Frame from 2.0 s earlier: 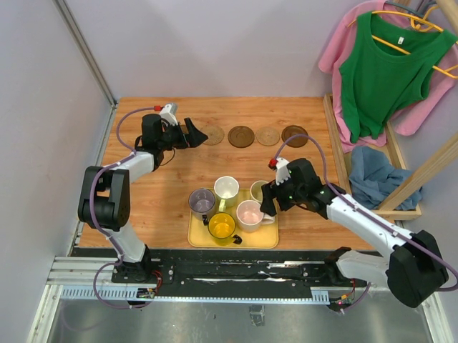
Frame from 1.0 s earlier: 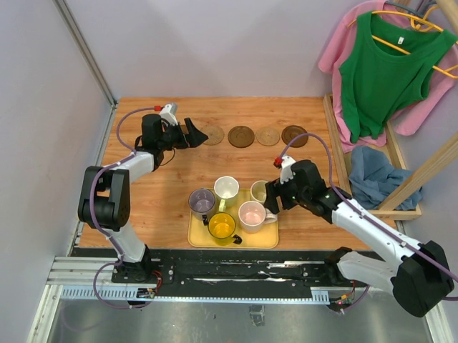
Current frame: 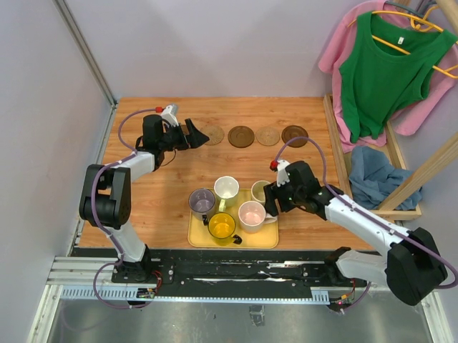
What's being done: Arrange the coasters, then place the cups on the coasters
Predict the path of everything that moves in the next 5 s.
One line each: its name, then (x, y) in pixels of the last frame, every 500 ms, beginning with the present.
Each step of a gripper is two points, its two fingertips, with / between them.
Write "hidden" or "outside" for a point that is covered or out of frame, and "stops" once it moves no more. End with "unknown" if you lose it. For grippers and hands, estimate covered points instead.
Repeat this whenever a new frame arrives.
cream mug: (262, 194) (263, 194) (263, 194) (263, 194) (264, 191) (262, 191) (265, 184) (279, 154) (295, 127) stops
robot's right gripper: (265, 209)/(279, 202) (269, 209)/(278, 204) (268, 214)/(276, 209) (268, 212)/(276, 208) (270, 212)/(274, 209) (269, 209)/(272, 207) (274, 200)/(277, 198) (289, 166)/(292, 165) (301, 141)/(304, 141) stops

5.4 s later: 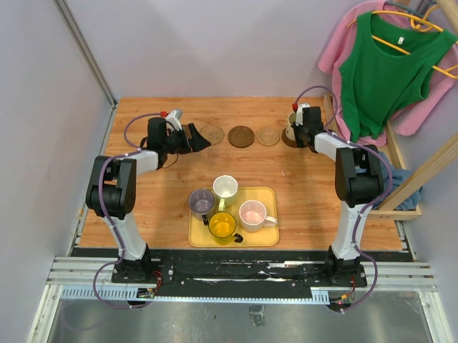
robot's right gripper: (299, 142)/(301, 141) (299, 144)/(302, 143) (295, 143)/(305, 141) (294, 140)/(307, 138) (297, 142)/(314, 139) (294, 152)/(313, 149) (270, 184)/(286, 174) (263, 212)/(277, 197) (262, 227)/(275, 212) (257, 229)/(269, 216) (260, 223)/(265, 218)

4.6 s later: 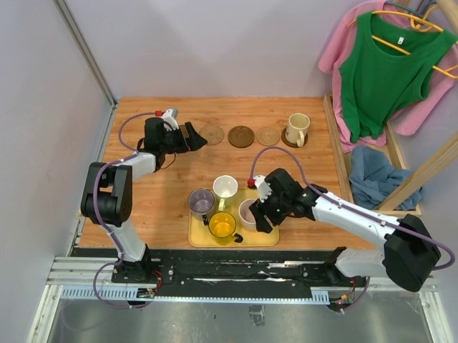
pink mug: (253, 214) (251, 209) (250, 206) (250, 205) (251, 194) (254, 168) (259, 146) (265, 135) (270, 125) stops
robot's right gripper: (258, 229)/(268, 217) (261, 222)/(265, 218) (260, 222)/(266, 216) (260, 219)/(263, 216) (263, 219)/(265, 217) (267, 193)/(270, 191) (268, 149)/(271, 148) (267, 134)/(270, 134) (273, 139)/(276, 138) (272, 142)/(275, 141) (272, 142)/(275, 141)

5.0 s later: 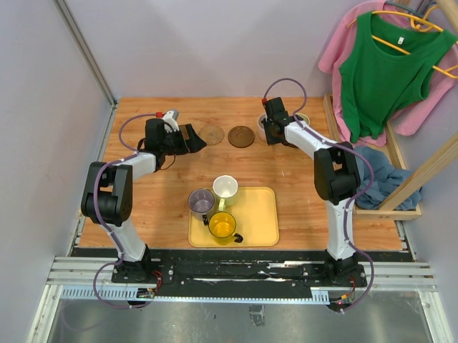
pale green mug with white interior: (225, 191) (225, 191) (225, 191) (225, 191) (225, 191) (226, 191) (227, 193) (228, 195) (240, 194) (251, 192) (252, 191)
robot's right gripper: (272, 142)/(275, 141) (266, 143)/(276, 141) (266, 142)/(282, 139) (261, 140)/(279, 135) (249, 169)/(263, 161) (231, 180)/(244, 171) (233, 183)/(236, 181) (233, 183)/(234, 182) (246, 182)/(246, 181) (257, 179)/(258, 177) (253, 184)/(265, 168)

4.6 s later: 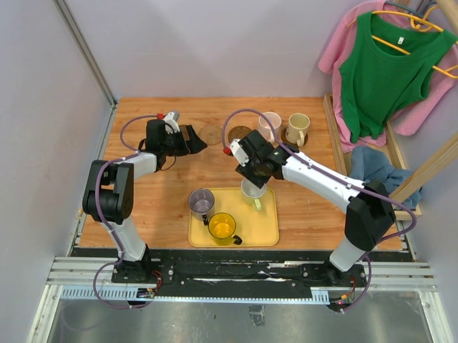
pale green mug with white interior: (253, 192) (252, 191) (250, 189) (250, 189) (250, 189) (247, 179) (242, 162) (237, 144) (240, 132) (243, 120) (240, 125)
robot's right gripper: (256, 182)/(262, 174) (252, 181)/(267, 164) (254, 194)/(270, 179) (250, 201)/(261, 192) (253, 199)/(262, 194) (256, 201)/(259, 199) (256, 199)/(259, 197) (244, 160)/(247, 159) (242, 137)/(245, 136) (246, 133)/(249, 132) (243, 137)/(247, 136)

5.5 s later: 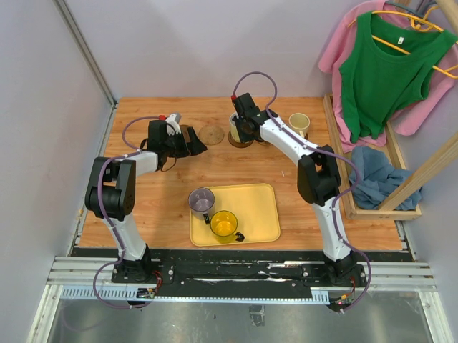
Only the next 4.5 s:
robot's right gripper: (244, 140)/(247, 139) (243, 142)/(246, 141) (242, 141)/(245, 140) (244, 139)/(247, 138) (244, 139)/(247, 139) (238, 140)/(247, 138) (239, 144)/(248, 142) (236, 145)/(245, 143) (238, 149)/(249, 146) (250, 149)/(268, 144)

